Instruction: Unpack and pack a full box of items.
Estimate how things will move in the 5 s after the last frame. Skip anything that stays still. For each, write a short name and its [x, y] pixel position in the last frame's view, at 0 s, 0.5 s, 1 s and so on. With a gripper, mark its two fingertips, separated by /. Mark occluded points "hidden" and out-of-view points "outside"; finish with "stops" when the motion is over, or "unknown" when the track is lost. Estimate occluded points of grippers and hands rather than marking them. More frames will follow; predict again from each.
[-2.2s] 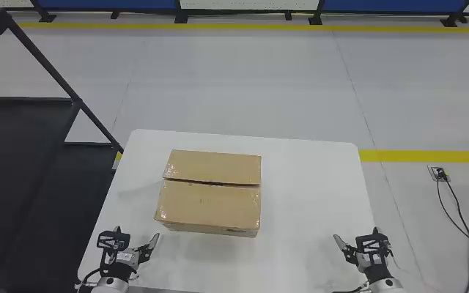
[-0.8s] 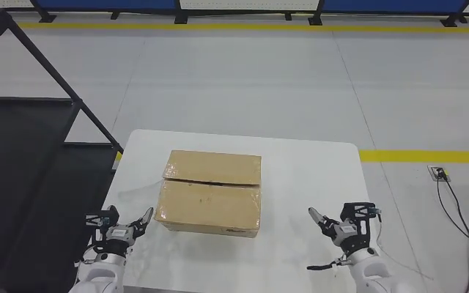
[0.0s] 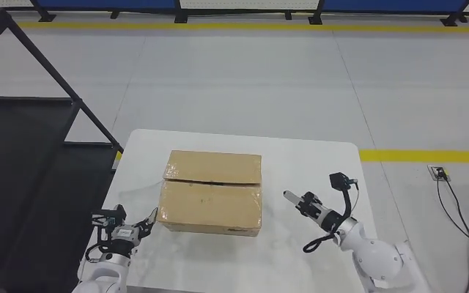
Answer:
robot's left gripper: [117, 207]/[160, 210] [98, 217]/[142, 214] [99, 217]/[143, 215] [99, 216]/[143, 214] [101, 216]/[144, 213] [108, 214]/[151, 227] [126, 219]/[165, 241] stops
robot's right gripper: [284, 193]/[304, 198] [262, 180]/[274, 185] [262, 193]/[264, 194] [254, 186]/[264, 188] [265, 207]/[258, 203] [250, 248]/[250, 230] [241, 213]/[245, 212] [253, 175]/[250, 193] [243, 176]/[246, 196] [246, 154]/[248, 176] [246, 118]/[254, 140]

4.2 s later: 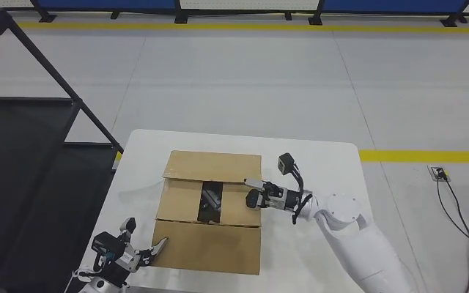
robot's left gripper: [129, 217]/[169, 240] [127, 219]/[167, 241] [125, 220]/[165, 242] [121, 220]/[162, 242] [101, 217]/[144, 233] [104, 221]/[146, 239] [114, 220]/[156, 243] [124, 206]/[169, 226] [119, 194]/[166, 202] [98, 202]/[145, 203] [94, 212]/[139, 210]
robot's right gripper: [246, 179]/[248, 198] [248, 135]/[250, 157] [239, 117]/[253, 139] [228, 119]/[243, 139] [203, 156]/[220, 170] [189, 168]/[209, 184] [183, 155]/[195, 177] [167, 156]/[177, 175] [167, 159]/[174, 179] [193, 155]/[194, 169] [237, 167]/[233, 174]

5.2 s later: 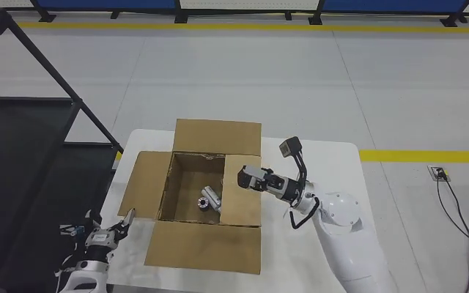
robot's left gripper: [91, 212]/[136, 210] [84, 207]/[134, 214] [159, 191]/[198, 208] [177, 193]/[211, 207] [214, 201]/[238, 202] [227, 194]/[251, 200] [259, 192]/[289, 207] [275, 201]/[307, 212] [251, 183]/[277, 196] [123, 199]/[124, 211] [85, 231]/[65, 252]
robot's right gripper: [246, 167]/[240, 175] [268, 165]/[258, 173] [307, 189]/[296, 190] [322, 181]/[304, 183] [347, 190]/[325, 185] [359, 188]/[334, 184] [404, 186]/[370, 178] [415, 190]/[381, 185] [383, 184]/[358, 173] [252, 204]/[266, 180] [203, 193]/[236, 174]

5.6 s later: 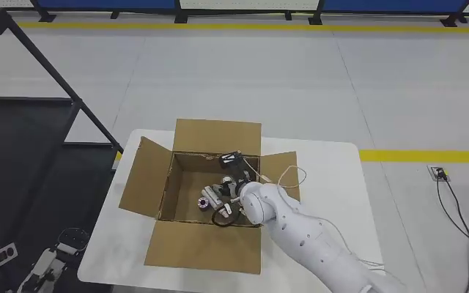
blue spray can: [227, 185] [219, 182] [269, 141] [355, 165] [346, 195] stops
robot's left gripper: [82, 230]/[49, 253] [82, 229]/[47, 253] [102, 221]/[74, 247] [113, 220]/[87, 250] [113, 220]/[87, 250] [113, 220]/[87, 250] [96, 226]/[68, 249] [86, 240]/[53, 264] [86, 239]/[52, 261] [92, 233]/[60, 256] [91, 233]/[59, 256]
robot's right gripper: [212, 187]/[246, 176] [211, 180]/[222, 176] [264, 139]/[277, 136] [357, 160]/[370, 164] [343, 187]/[355, 191] [328, 180]/[366, 192] [236, 190]/[279, 171] [190, 201]/[229, 184] [201, 198]/[239, 184] [214, 211]/[247, 189] [207, 214]/[237, 190]

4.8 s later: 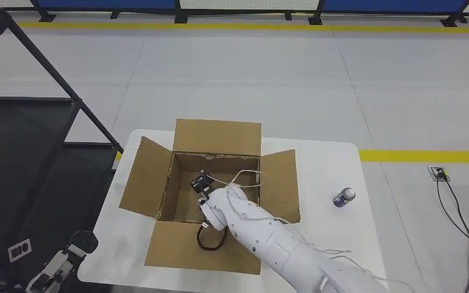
white glue tube: [214, 201] [213, 200] [209, 195] [200, 183] [260, 171] [320, 200] [326, 212] [319, 212] [309, 211] [303, 210] hidden
robot's left gripper: [93, 233]/[61, 256] [90, 234]/[59, 256] [92, 233]/[62, 254] [104, 228]/[77, 250] [126, 225]/[108, 248] [135, 220]/[121, 243] [133, 222]/[121, 244] [131, 224]/[118, 247] [119, 225]/[103, 249] [90, 231]/[64, 254] [73, 236]/[40, 256]
robot's right gripper: [209, 215]/[239, 190] [208, 212]/[230, 194] [209, 198]/[215, 194] [188, 181]/[196, 177] [263, 170]/[273, 169] [326, 203]/[334, 206] [319, 218]/[326, 220] [305, 212]/[339, 222] [285, 192]/[328, 201] [228, 189]/[275, 182] [187, 202]/[227, 187]

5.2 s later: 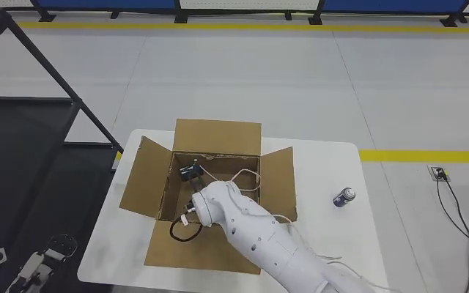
small purple and white spool: hidden hidden hidden hidden hidden [181, 178] [218, 173] [327, 193] [328, 208] [329, 220] hidden
robot's left gripper: [70, 236]/[37, 257] [71, 236]/[37, 255] [69, 238]/[35, 256] [71, 239]/[37, 258] [73, 240]/[40, 259] [83, 235]/[52, 256] [97, 231]/[69, 251] [128, 223]/[110, 243] [130, 217]/[115, 238] [127, 222]/[113, 243] [129, 225]/[115, 247]
robot's right gripper: [183, 208]/[222, 192] [186, 206]/[211, 196] [191, 208]/[214, 200] [189, 205]/[210, 197] [188, 196]/[198, 193] [174, 177]/[184, 173] [207, 169]/[219, 165] [309, 184]/[321, 185] [323, 209]/[333, 213] [315, 219]/[325, 222] [306, 217]/[336, 225]

